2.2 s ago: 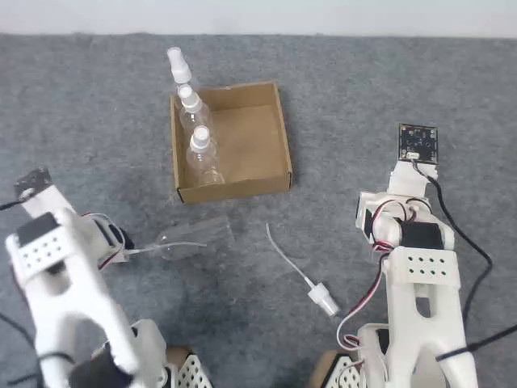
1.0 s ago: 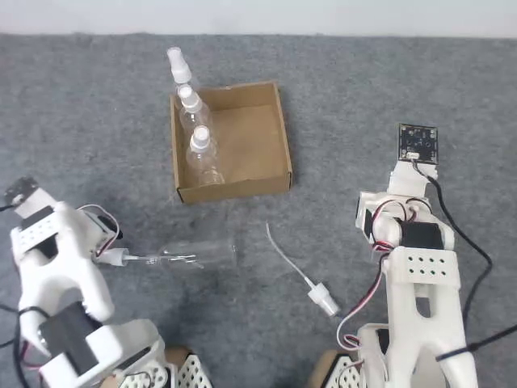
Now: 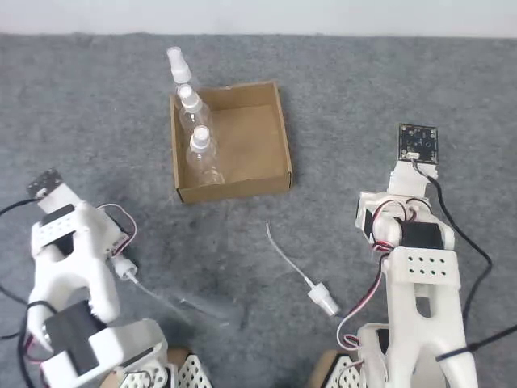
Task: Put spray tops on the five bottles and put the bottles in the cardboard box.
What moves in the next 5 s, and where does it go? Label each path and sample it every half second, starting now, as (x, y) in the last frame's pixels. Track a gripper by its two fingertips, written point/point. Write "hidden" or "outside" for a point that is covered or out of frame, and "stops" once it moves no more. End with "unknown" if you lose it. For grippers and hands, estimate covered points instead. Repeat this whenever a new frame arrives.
white spray top with tube: (135, 280) (116, 264) (96, 247) (78, 233) (65, 226) (58, 219) (77, 206) (98, 198) (102, 201) (105, 203) (107, 203)
left gripper: (107, 260)/(119, 250) (87, 245)/(99, 234) (67, 230)/(78, 219) (48, 217)/(59, 206) (34, 212)/(45, 200) (23, 202)/(32, 190) (24, 172)/(33, 159) (35, 166)/(46, 151) (30, 170)/(43, 153) (35, 173)/(47, 157) (38, 172)/(51, 156)
right gripper: (365, 217)/(401, 218) (365, 217)/(401, 218) (365, 217)/(401, 218) (365, 217)/(401, 218) (365, 217)/(401, 218) (365, 217)/(401, 218) (365, 217)/(401, 218) (365, 217)/(401, 218) (364, 217)/(400, 218) (359, 216)/(395, 216) (350, 211)/(386, 209)

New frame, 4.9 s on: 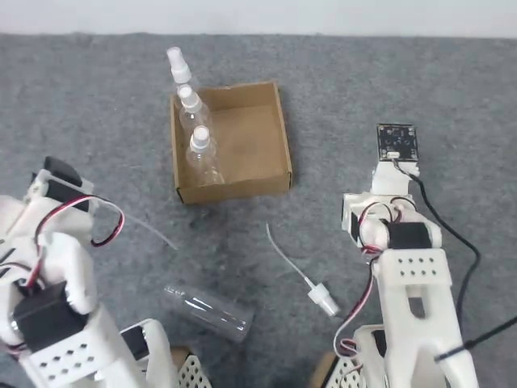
white spray top with tube: (105, 203) (116, 202) (119, 203) (126, 202) (134, 201) (140, 200) (144, 199) (148, 198) (155, 193) (164, 186) (173, 184)
clear plastic bottle: hidden (367, 215) (359, 217) (349, 220) (339, 223) (334, 225) (320, 233) (312, 235) (300, 242) (286, 250) (277, 255)
left gripper: (35, 173)/(47, 157) (53, 167)/(66, 151) (53, 172)/(67, 157) (59, 172)/(74, 158) (69, 170)/(83, 157) (74, 169)/(89, 156) (78, 171)/(91, 157) (80, 171)/(93, 157) (90, 167)/(101, 152) (101, 160)/(112, 147) (112, 158)/(123, 145)
right gripper: (351, 213)/(388, 213) (343, 200)/(381, 197) (333, 199)/(371, 194) (323, 204)/(361, 196) (314, 209)/(352, 199) (309, 212)/(347, 202) (292, 223)/(329, 206) (284, 227)/(320, 207) (272, 236)/(303, 212) (257, 248)/(285, 218) (248, 255)/(274, 222)

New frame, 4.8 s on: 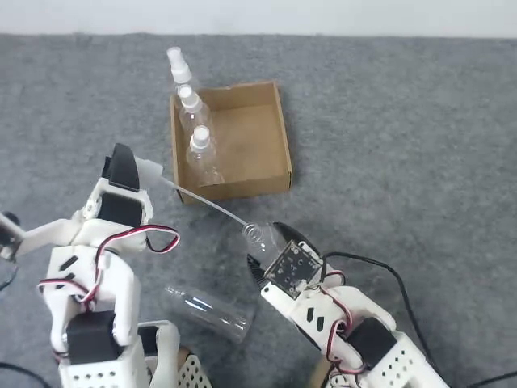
white spray top with tube: (169, 182) (178, 187) (187, 192) (204, 199) (220, 208) (233, 217) (245, 224) (254, 229) (257, 225) (259, 223) (263, 210)
clear plastic bottle: (277, 255) (277, 255) (277, 255) (277, 255) (277, 255) (277, 255) (277, 255) (278, 256) (277, 251) (276, 248) (273, 242)
left gripper: (107, 157)/(118, 143) (120, 160)/(131, 147) (132, 162)/(143, 150) (154, 165)/(167, 154) (175, 170)/(188, 161) (195, 174)/(210, 167) (214, 183)/(230, 179) (228, 196)/(244, 194) (232, 206)/(272, 204) (209, 200)/(263, 196) (187, 191)/(241, 177)
right gripper: (248, 255)/(274, 222) (248, 255)/(274, 222) (248, 255)/(274, 222) (248, 255)/(274, 222) (248, 255)/(274, 222) (247, 255)/(273, 222) (247, 255)/(273, 222) (249, 255)/(275, 223) (251, 253)/(278, 222) (252, 250)/(281, 220) (247, 237)/(279, 212)

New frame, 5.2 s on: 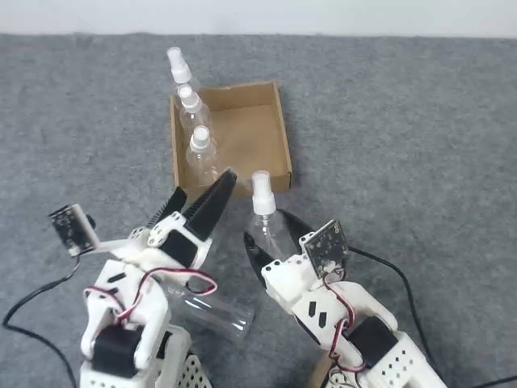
white spray top with tube: (264, 205) (264, 201) (270, 208) (286, 229) (296, 223) (298, 219) (308, 215) (320, 212) (328, 210) (332, 215) (328, 209)
clear plastic bottle: (271, 239) (271, 235) (267, 232) (258, 226) (269, 213) (272, 207) (283, 203) (296, 202) (304, 201) (310, 207) (310, 205)
left gripper: (180, 188)/(233, 170) (188, 183)/(239, 168) (203, 191)/(256, 183) (218, 203)/(274, 202) (196, 194)/(250, 183) (196, 188)/(249, 177) (151, 188)/(200, 165) (87, 191)/(131, 151) (68, 204)/(88, 185) (63, 208)/(68, 203) (60, 205)/(65, 200)
right gripper: (245, 232)/(279, 209) (243, 228)/(277, 205) (243, 227)/(278, 204) (244, 227)/(280, 204) (255, 217)/(289, 198) (256, 212)/(289, 192) (267, 206)/(302, 189) (281, 203)/(317, 190) (290, 199)/(327, 188) (296, 207)/(332, 197) (295, 206)/(330, 196)

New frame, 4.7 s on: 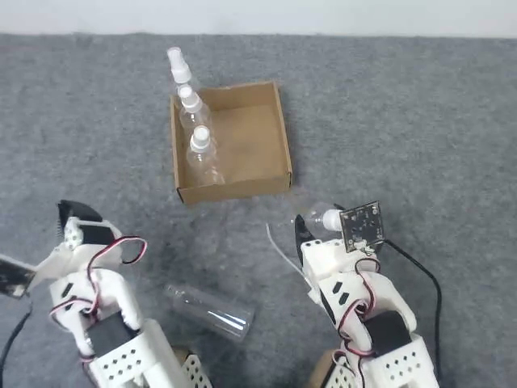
white spray top with tube: (333, 220) (324, 199) (315, 177) (300, 151) hidden hidden hidden hidden hidden hidden hidden
clear plastic bottle: (313, 213) (307, 198) (302, 184) (291, 164) (277, 139) (267, 121) hidden hidden hidden hidden hidden
right gripper: (299, 214)/(334, 205) (291, 199)/(327, 189) (283, 185)/(319, 174) (272, 167)/(308, 155) (261, 145)/(296, 134) (251, 128)/(285, 118) (240, 117)/(273, 106) (234, 113)/(267, 103) (234, 115)/(267, 105) (239, 114)/(271, 104) (243, 115)/(275, 106)

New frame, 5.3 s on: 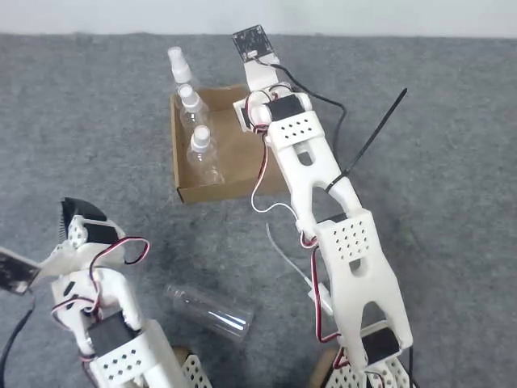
right gripper: (244, 118)/(276, 108) (245, 123)/(278, 113) (245, 127)/(280, 117) (245, 131)/(283, 120) (245, 136)/(286, 123) (245, 137)/(287, 124) (247, 142)/(291, 128) (251, 163)/(295, 146) (248, 200)/(291, 177) (241, 244)/(280, 214) (231, 295)/(263, 248)

